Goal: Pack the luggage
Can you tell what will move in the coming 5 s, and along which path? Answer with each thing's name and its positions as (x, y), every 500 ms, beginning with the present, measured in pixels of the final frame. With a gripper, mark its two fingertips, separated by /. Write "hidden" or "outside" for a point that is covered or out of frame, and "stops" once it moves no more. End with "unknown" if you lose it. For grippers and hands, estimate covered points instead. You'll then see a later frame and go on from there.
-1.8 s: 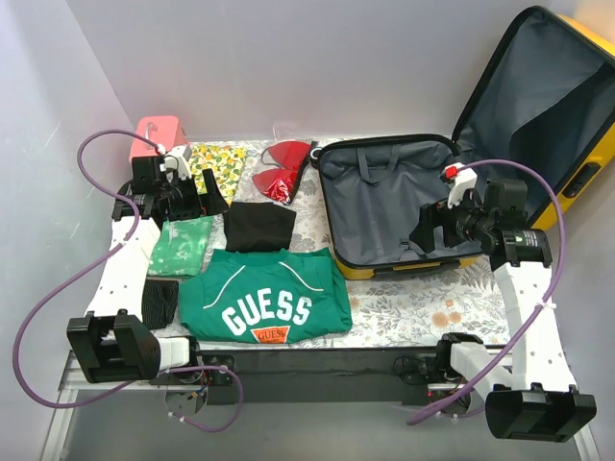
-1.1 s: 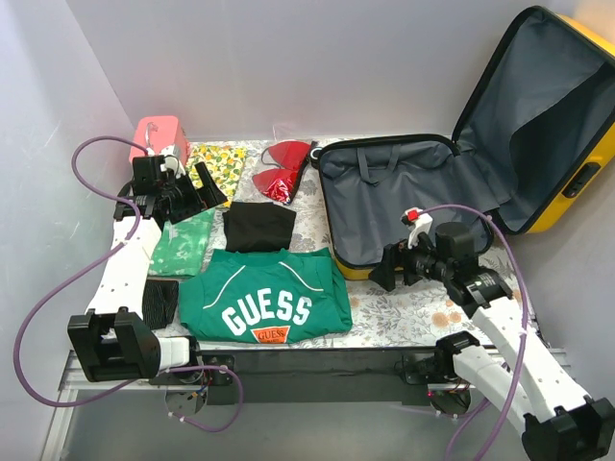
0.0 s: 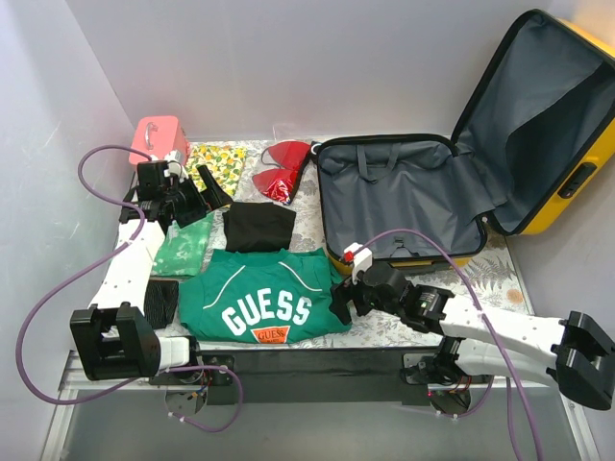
green GUESS shirt: (266, 296) (266, 296) (267, 295) (274, 289) (280, 284) (280, 284) (281, 284) (280, 281) (274, 253) (288, 271) (289, 276)
robot's left gripper: (205, 214)/(232, 198) (206, 215)/(232, 198) (191, 233)/(210, 208) (187, 257)/(205, 233) (203, 276)/(220, 257) (212, 298)/(233, 281) (227, 296)/(236, 290) (230, 273)/(232, 272) (223, 226)/(225, 225) (239, 271)/(245, 268) (225, 292)/(249, 277)
robot's right gripper: (330, 306)/(353, 287) (321, 305)/(345, 290) (324, 298)/(325, 298) (307, 256)/(307, 256) (330, 241)/(330, 241) (329, 242)/(329, 242) (326, 245)/(326, 245) (320, 249)/(320, 249) (317, 222)/(317, 222) (330, 241)/(330, 241) (330, 241)/(330, 241)

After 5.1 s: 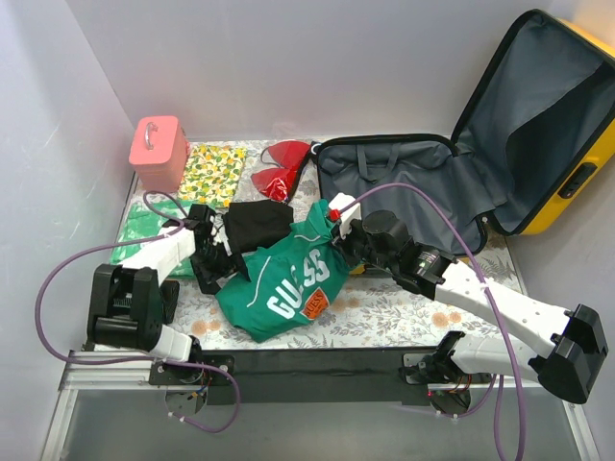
green GUESS shirt: (288, 277) (295, 279) (299, 260) (333, 196) (378, 197) (393, 216) (395, 223) (397, 225) stops
robot's left gripper: (225, 294)/(250, 280) (250, 298)/(265, 288) (257, 274)/(260, 272) (251, 195)/(254, 194) (332, 174)/(335, 174) (352, 202)/(356, 202) (351, 208)/(354, 208) (348, 216)/(351, 216) (341, 192)/(366, 191) (229, 127)/(255, 123) (127, 120)/(155, 117)
robot's right gripper: (330, 241)/(330, 241) (330, 243)/(330, 243) (326, 245)/(326, 245) (331, 198)/(331, 198) (444, 168)/(444, 168) (454, 210)/(454, 210) (455, 227)/(455, 227) (457, 229)/(458, 229) (446, 210)/(472, 195) (454, 214)/(463, 209) (444, 240)/(462, 229)

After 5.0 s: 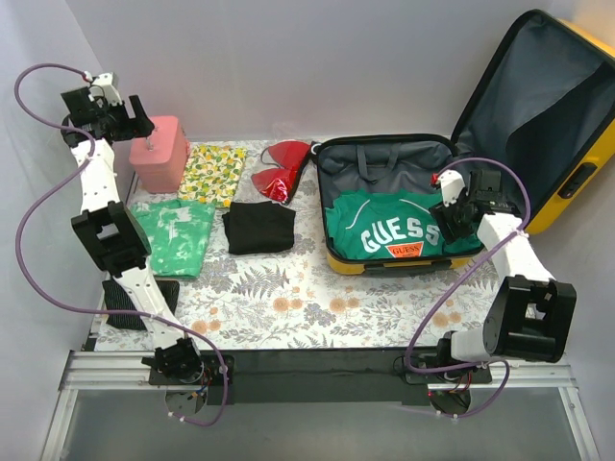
pink vanity case: (159, 154) (159, 154) (159, 150) (193, 115) (310, 137) (367, 162) (370, 172) (376, 190) (380, 199) stops
robot's left gripper: (128, 127)/(154, 124) (141, 136)/(161, 133) (151, 135)/(153, 134) (183, 97)/(186, 97) (330, 91)/(332, 94) (362, 117)/(364, 119) (374, 162)/(376, 164) (383, 203)/(384, 210) (376, 198)/(382, 231) (348, 168)/(373, 175) (339, 189)/(366, 186)
robot's right gripper: (444, 235)/(464, 224) (442, 229)/(466, 217) (438, 221)/(463, 208) (432, 209)/(460, 196) (429, 209)/(459, 198) (433, 215)/(463, 207) (432, 216)/(462, 208) (432, 215)/(461, 207) (428, 201)/(455, 192) (416, 196)/(442, 198) (407, 198)/(428, 205)

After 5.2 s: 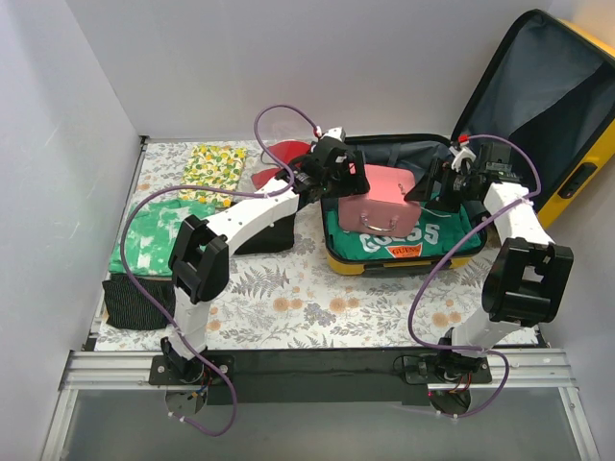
pink vanity case: (381, 200) (381, 192) (395, 179) (415, 191) (412, 191) (413, 185) (414, 179) (414, 174) (413, 173) (414, 172) (418, 170)
robot's left gripper: (341, 189)/(367, 185) (344, 183)/(364, 178) (364, 157)/(379, 153) (380, 176)/(398, 176) (354, 177)/(365, 179) (365, 216)/(367, 218) (362, 243)/(364, 243) stops
robot's right gripper: (405, 197)/(424, 205) (400, 191)/(414, 197) (414, 165)/(429, 168) (418, 166)/(440, 168) (436, 176)/(460, 172) (397, 234)/(409, 226) (416, 229)/(423, 224) (437, 199)/(444, 195) (444, 182)/(453, 177) (445, 175)/(458, 168) (396, 192)/(409, 181)

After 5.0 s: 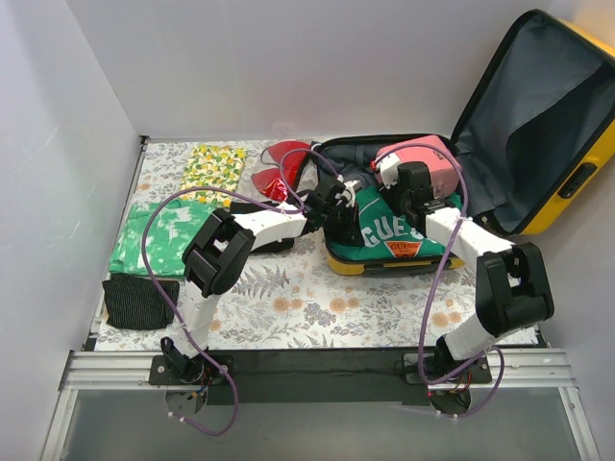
green GUESS shirt: (398, 224) (395, 213) (393, 207) stops
pink vanity case: (418, 170) (417, 162) (416, 158) (415, 160) (414, 160) (415, 159) (414, 159) (415, 159) (411, 158) (413, 156) (417, 154)
robot's right gripper: (397, 201)/(410, 191) (397, 185)/(411, 177) (392, 171)/(407, 163) (392, 178)/(403, 171) (407, 194)/(417, 186) (412, 192)/(425, 184) (406, 194)/(419, 184) (392, 182)/(399, 175) (388, 190)/(392, 186) (384, 185)/(388, 181) (411, 188)/(416, 181)

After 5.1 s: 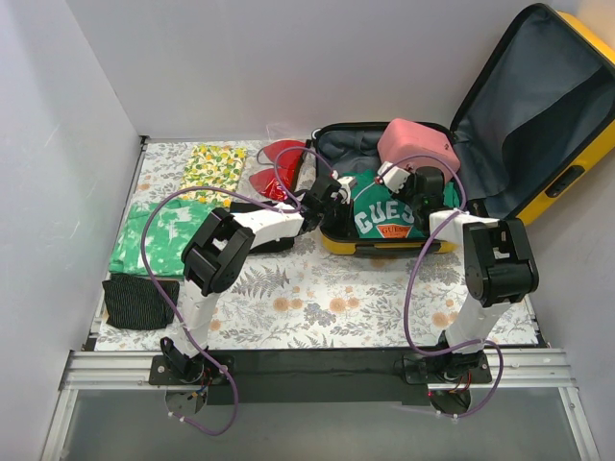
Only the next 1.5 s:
robot's left gripper: (358, 238)/(359, 238) (359, 235)/(364, 236) (292, 153)/(308, 154) (265, 191)/(283, 194)
robot's right gripper: (412, 188)/(417, 181) (401, 196)/(409, 184) (391, 177)/(416, 156) (388, 210)/(410, 193)

